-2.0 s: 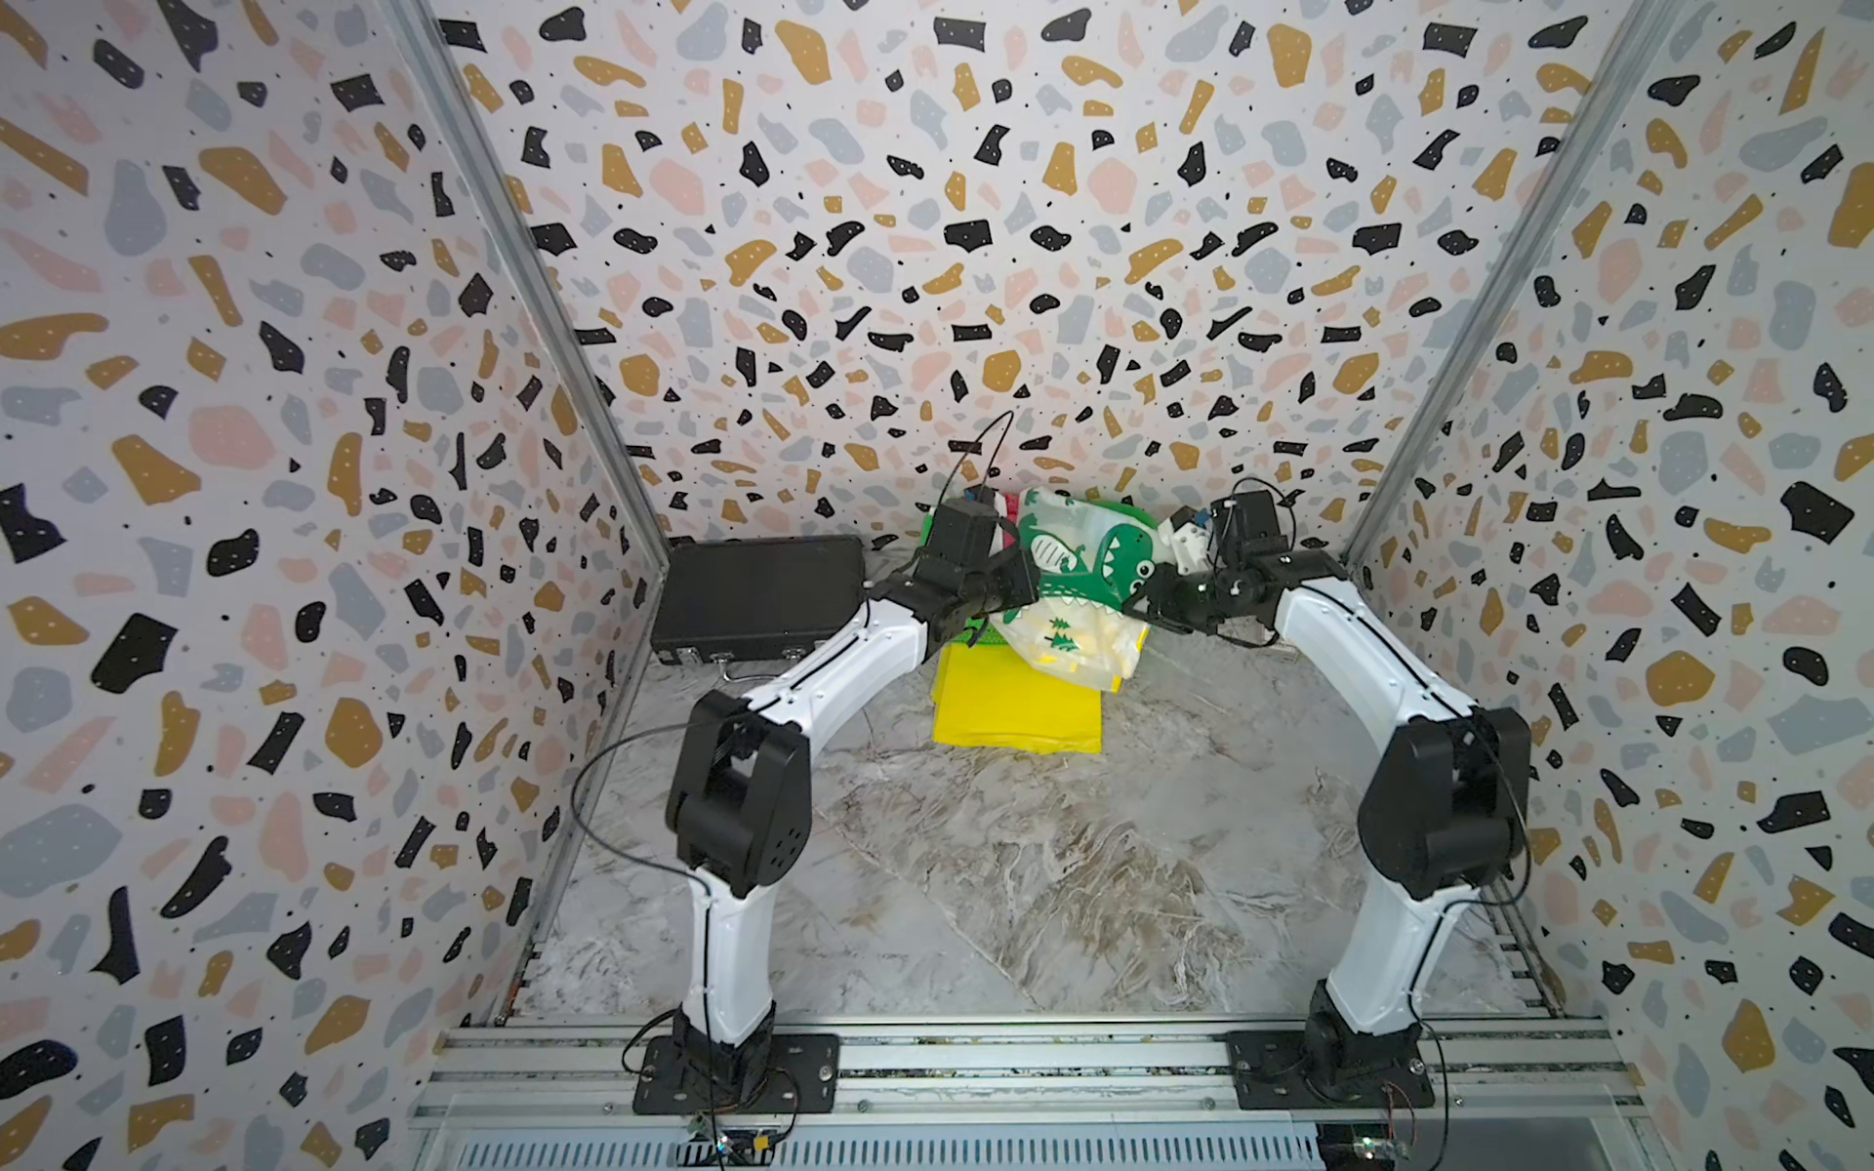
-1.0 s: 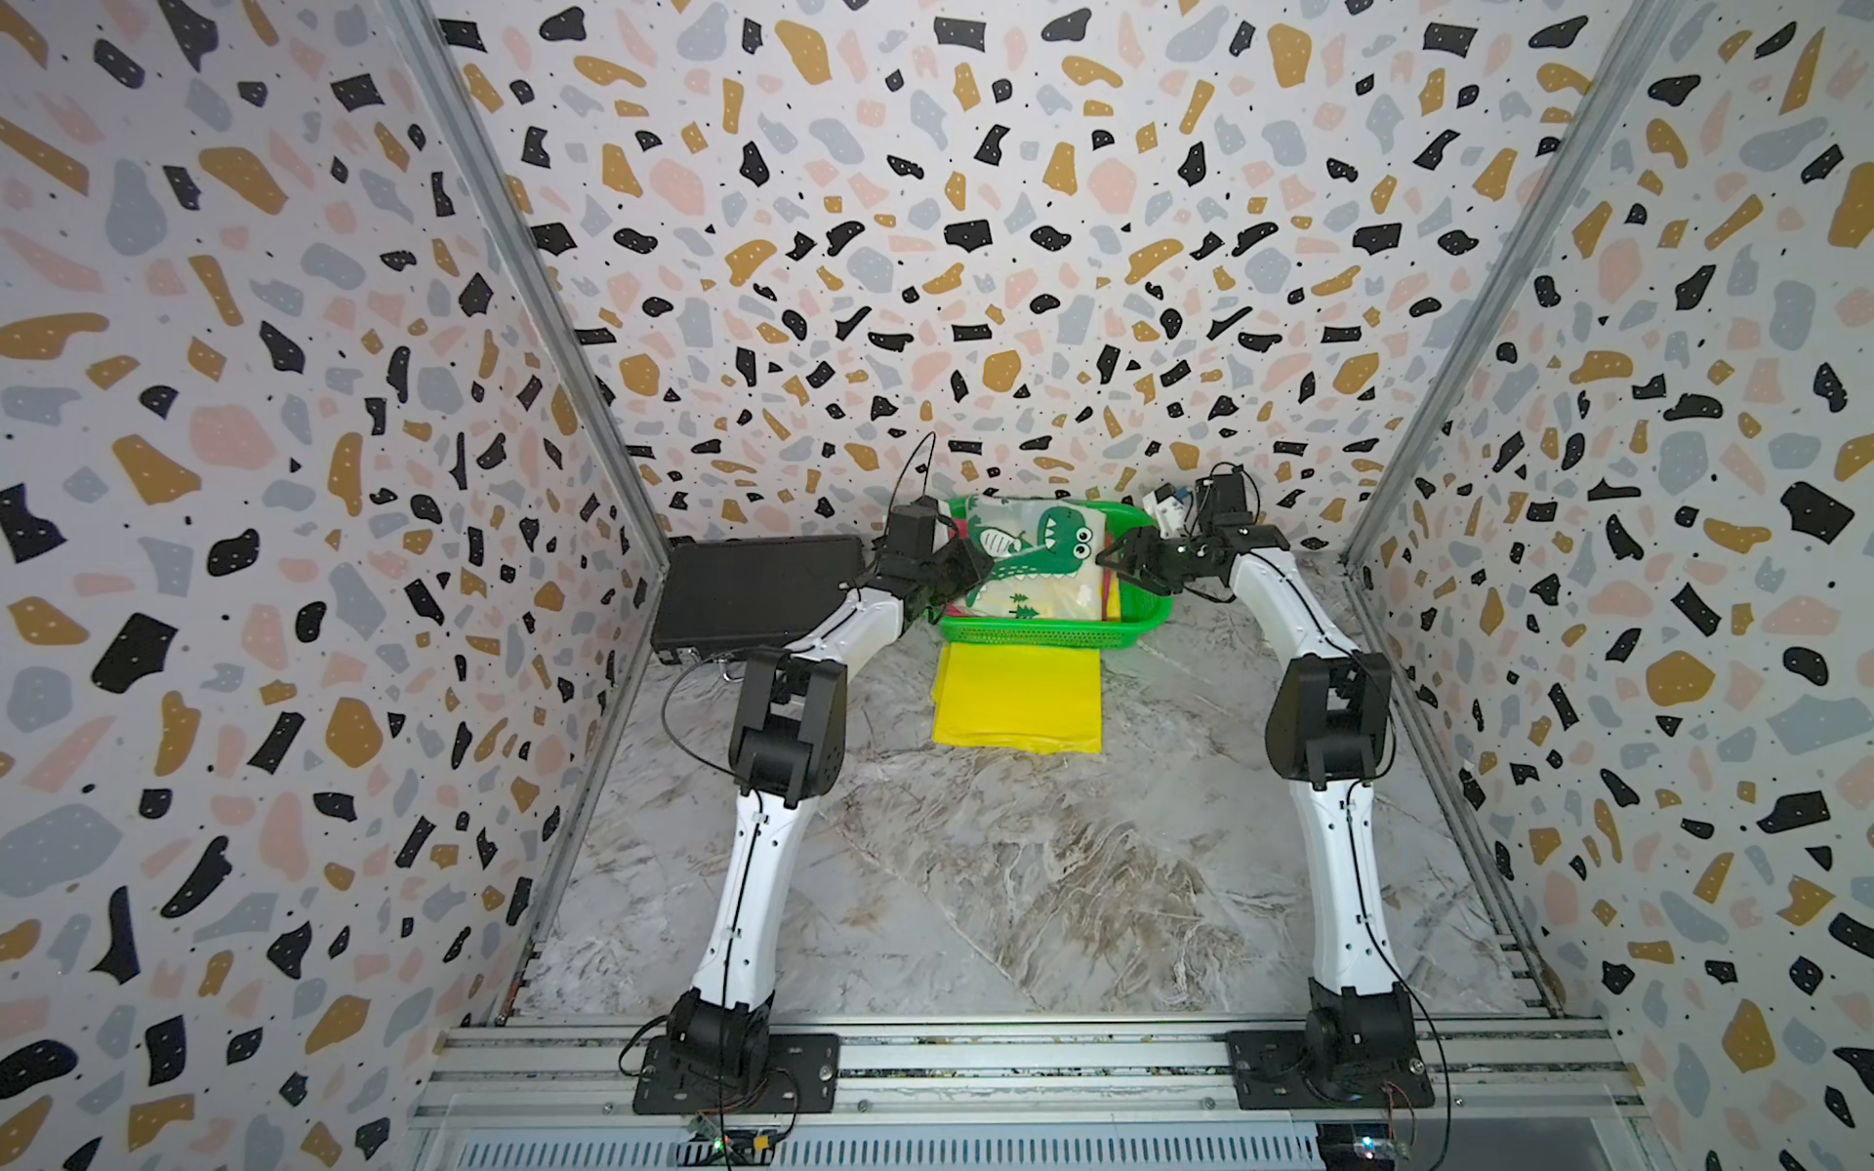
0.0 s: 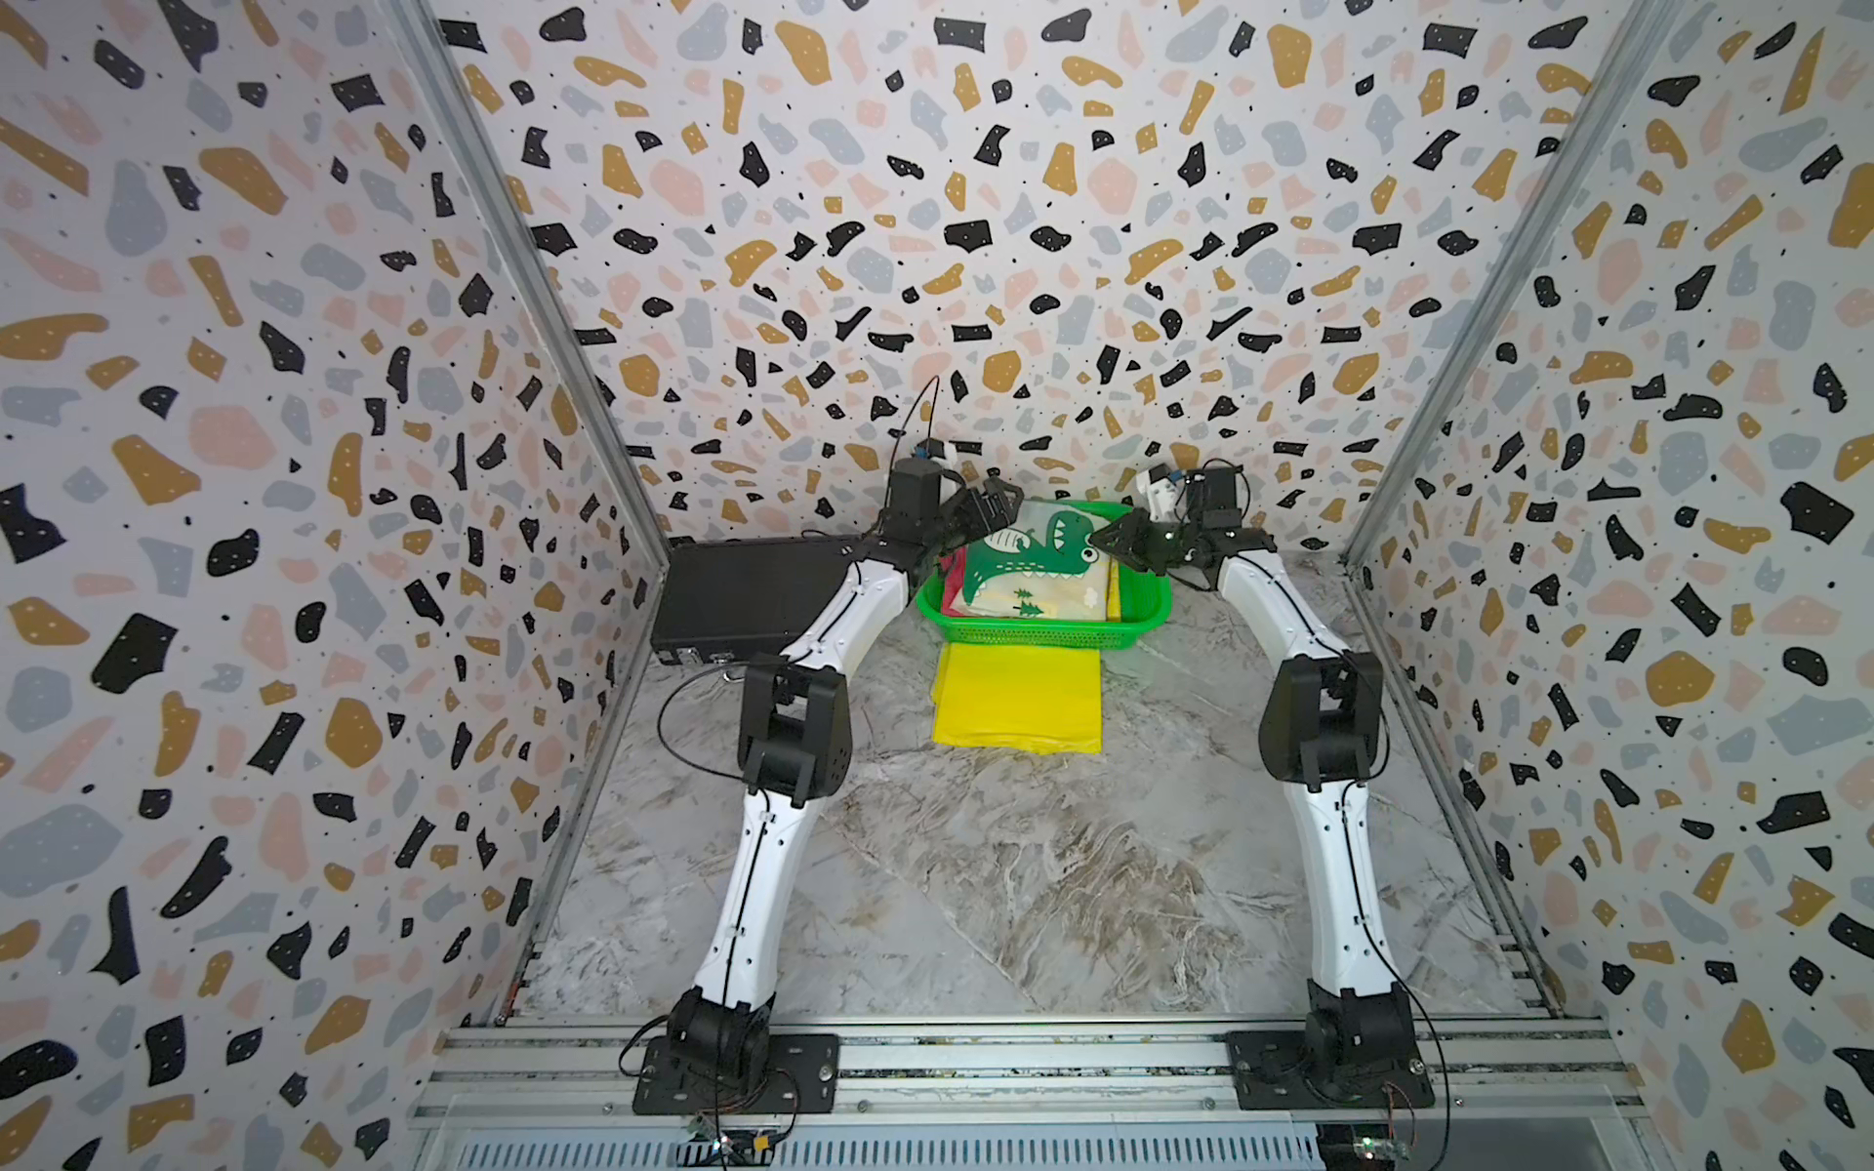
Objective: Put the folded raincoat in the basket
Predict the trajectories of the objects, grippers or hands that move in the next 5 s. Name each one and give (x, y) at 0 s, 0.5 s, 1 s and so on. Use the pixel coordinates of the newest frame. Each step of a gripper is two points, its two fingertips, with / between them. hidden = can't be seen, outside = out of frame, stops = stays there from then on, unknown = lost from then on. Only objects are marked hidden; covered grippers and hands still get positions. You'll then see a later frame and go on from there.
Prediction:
yellow folded raincoat: (1019, 697) (1019, 697) (1019, 697) (1019, 697) (1019, 697) (1033, 716) (1058, 743) (1062, 749) (1078, 788) (1096, 824) (1101, 828)
robot's left gripper: (983, 510)/(1026, 491) (986, 545)/(1029, 527) (948, 537)/(1003, 522) (871, 685)/(935, 668) (823, 769)/(889, 750) (838, 779)/(901, 760) (859, 787)/(923, 771) (863, 792)/(929, 777) (869, 795)/(933, 781) (931, 801)/(991, 796) (968, 799)/(1029, 805)
robot's right gripper: (1087, 536)/(1093, 540) (1077, 555)/(1085, 562) (1096, 546)/(1113, 555) (1056, 684)/(1078, 687) (1047, 725)/(1072, 729) (1059, 747)/(1084, 749) (1106, 784)/(1136, 784) (1048, 725)/(1071, 729) (1046, 764)/(1068, 765) (1089, 798)/(1123, 795) (1179, 814)/(1224, 826)

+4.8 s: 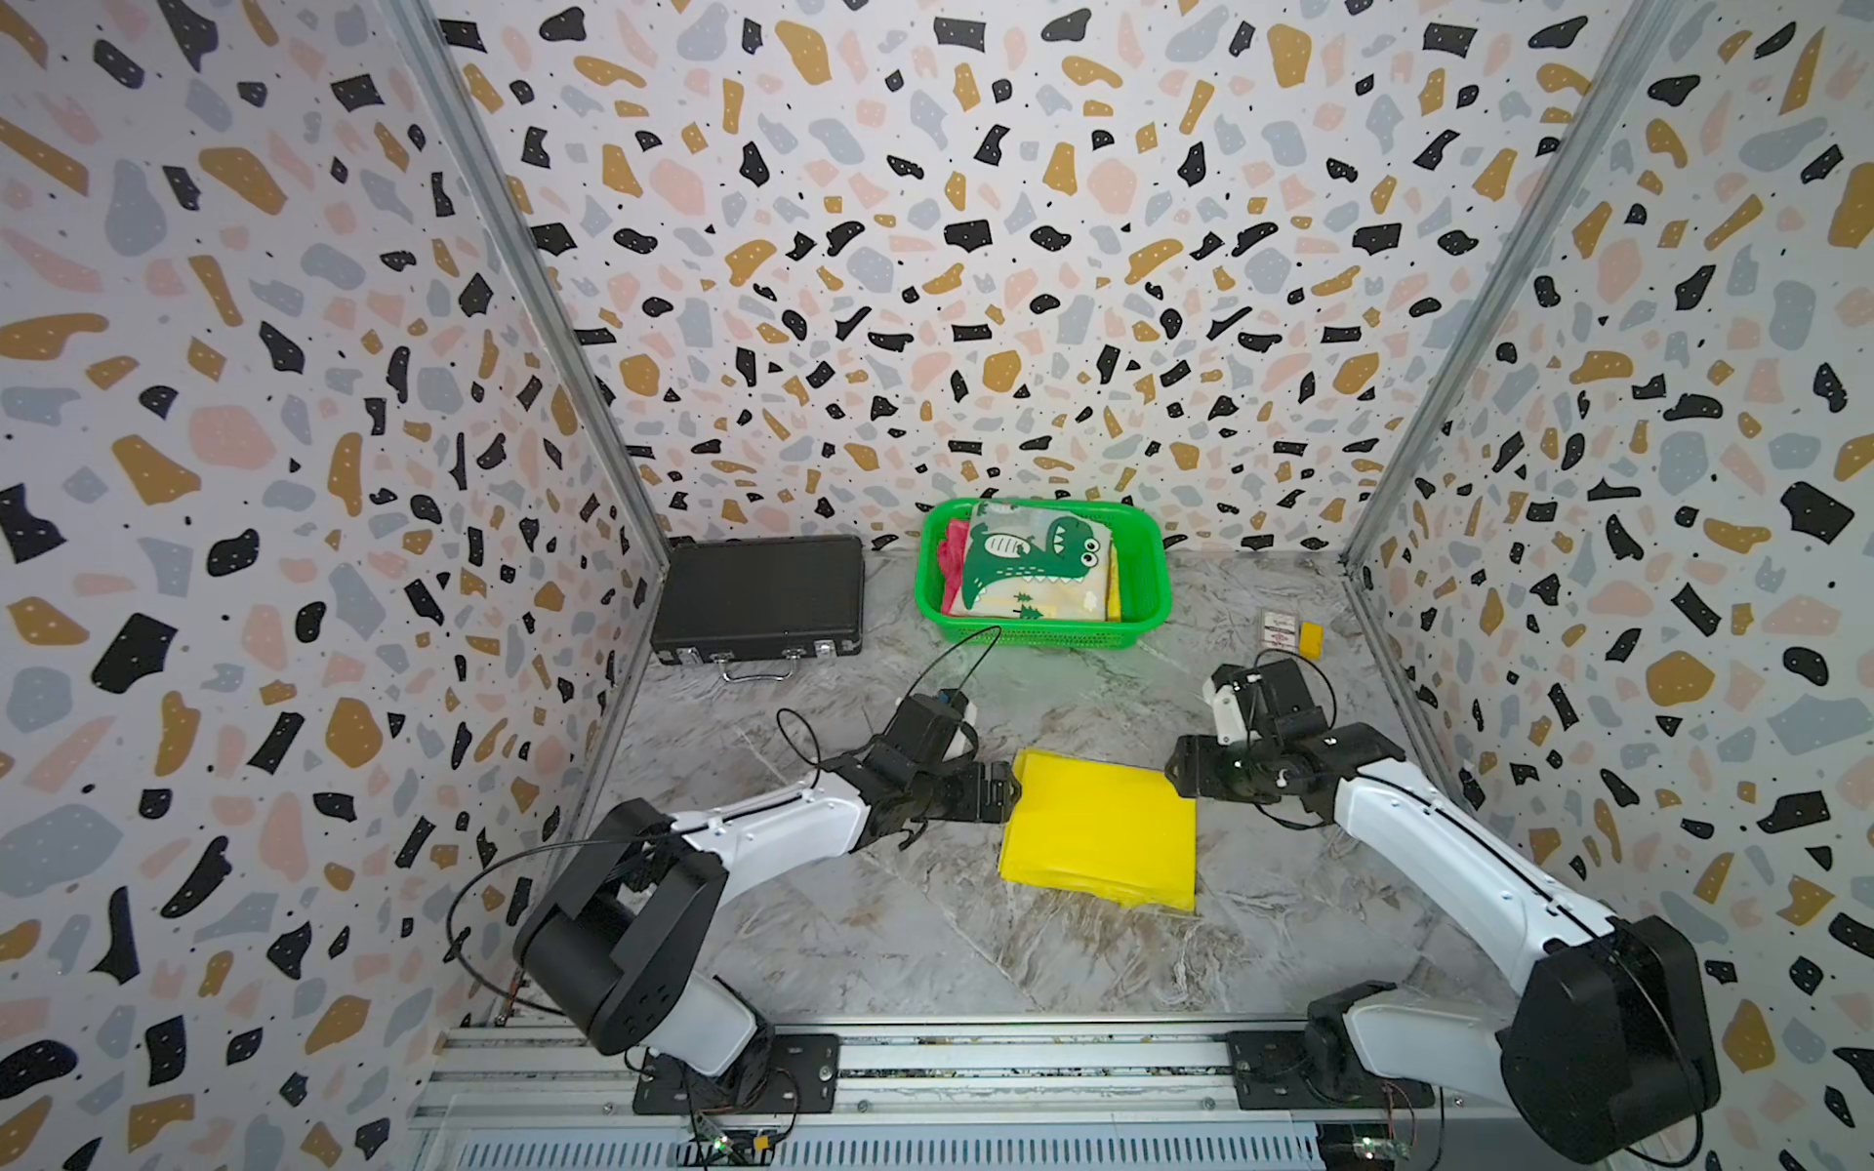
yellow folded raincoat: (1101, 828) (1101, 828) (1099, 828) (1094, 828) (1089, 831) (1086, 834) (1084, 801) (1076, 707) (1060, 630) (1049, 576) (1038, 561)
robot's left gripper: (960, 788)/(1021, 790) (972, 805)/(1030, 812) (989, 796)/(1044, 804) (1000, 795)/(1048, 803) (1015, 809)/(1029, 811) (1024, 817)/(1025, 817) (1020, 794)/(1020, 794) (1014, 690)/(1015, 690) (1010, 600)/(1010, 600) (997, 556)/(997, 556) (978, 548)/(990, 544)
robot's right gripper: (1163, 768)/(1207, 774) (1167, 834)/(1209, 849) (1152, 832)/(1186, 846) (1145, 830)/(1174, 843) (1144, 838)/(1161, 846) (1156, 849)/(1157, 849) (1152, 808)/(1152, 808) (1141, 710)/(1142, 711) (1117, 624)/(1117, 624) (1104, 573)/(1104, 573) (1094, 555)/(1098, 562)

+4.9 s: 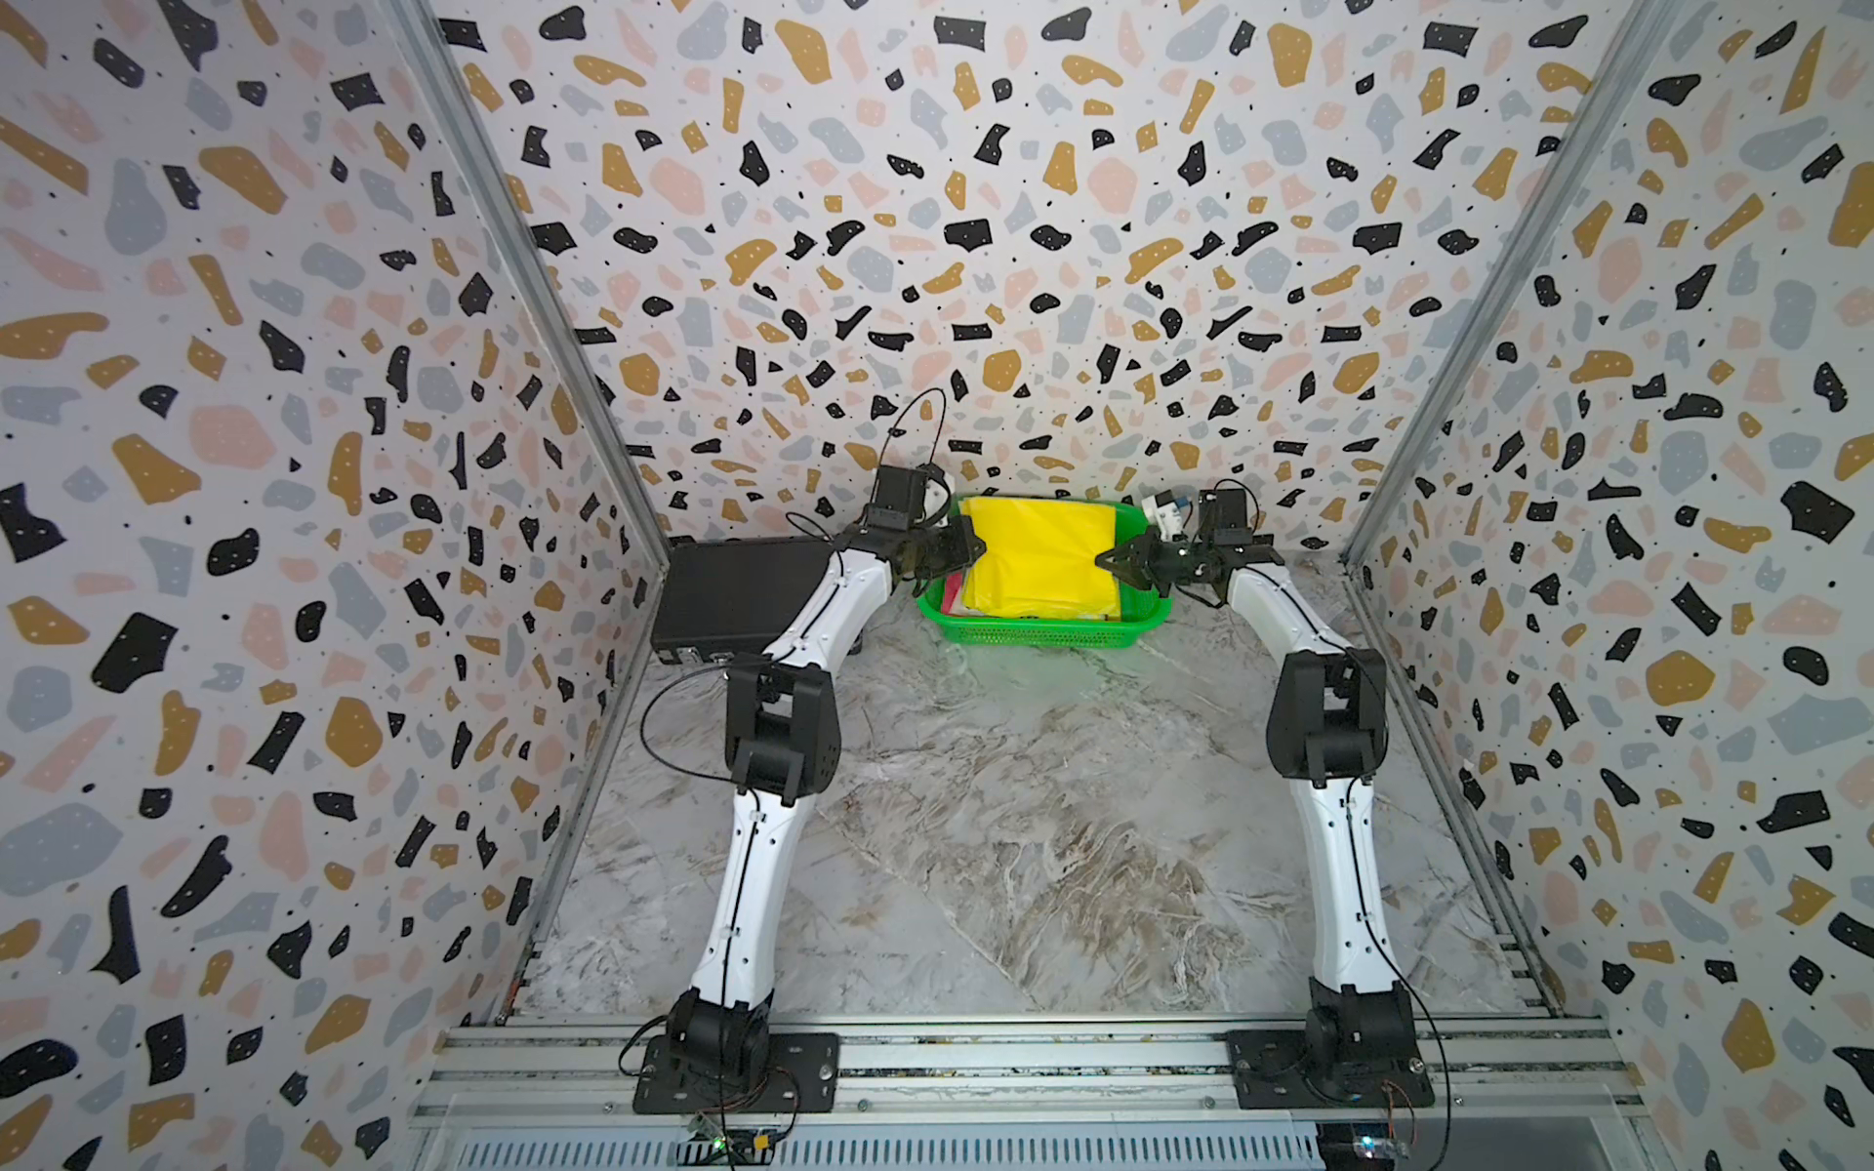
robot's left gripper: (984, 544)/(987, 543) (959, 541)/(1003, 526) (957, 526)/(1005, 507) (977, 572)/(1021, 551) (942, 536)/(997, 521) (794, 661)/(868, 651) (741, 694)/(817, 684) (740, 719)/(815, 706) (717, 728)/(797, 712) (753, 750)/(826, 750) (748, 719)/(820, 720)
robot's right gripper: (1096, 558)/(1097, 560) (1105, 561)/(1118, 574) (1127, 522)/(1142, 531) (1086, 579)/(1099, 587) (1117, 542)/(1155, 553) (1194, 673)/(1264, 675) (1246, 708)/(1323, 716) (1258, 723)/(1334, 733) (1254, 711)/(1330, 721) (1254, 710)/(1330, 720) (1251, 727)/(1325, 734)

